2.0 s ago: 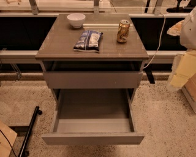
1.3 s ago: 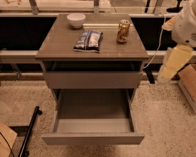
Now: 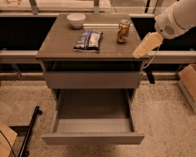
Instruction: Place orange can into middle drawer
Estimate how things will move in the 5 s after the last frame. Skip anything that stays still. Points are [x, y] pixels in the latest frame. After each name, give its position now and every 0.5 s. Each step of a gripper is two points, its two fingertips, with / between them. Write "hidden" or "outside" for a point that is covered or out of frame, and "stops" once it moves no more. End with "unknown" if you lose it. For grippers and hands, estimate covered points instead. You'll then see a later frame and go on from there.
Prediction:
orange can: [123, 31] [123, 31] [123, 31] [123, 31] [123, 31] [123, 31] [124, 31] [126, 30] [131, 29] [134, 34] [136, 38]
robot gripper: [136, 55]/[155, 19] [132, 48]/[153, 19] [130, 50]/[152, 22] [122, 42]/[141, 22] [118, 37]/[132, 22] [115, 34]/[126, 21] [114, 32]/[122, 21] [117, 28]/[123, 22] [123, 27]/[128, 21] [124, 33]/[130, 24] [126, 39]/[133, 27]

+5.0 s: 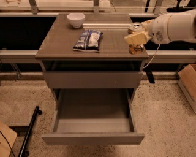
orange can: [136, 38] [124, 53] [115, 64] [111, 73] [107, 82] [104, 90] [100, 97] [97, 99] [94, 102] [92, 106] [91, 109]
robot gripper: [126, 39]/[133, 27] [113, 55]/[121, 41] [105, 66]/[111, 52] [101, 75]/[108, 62] [98, 84]/[104, 72] [95, 92]/[100, 81] [92, 98]/[97, 87] [89, 100]/[94, 90] [87, 104]/[91, 94] [86, 108]/[90, 99] [85, 111]/[89, 102]

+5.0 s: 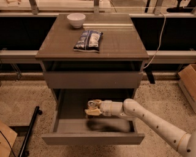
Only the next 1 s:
orange can: [91, 109] [89, 111] [87, 112]
robot gripper: [85, 111]/[89, 102] [83, 113]/[86, 104] [81, 115]/[84, 105]

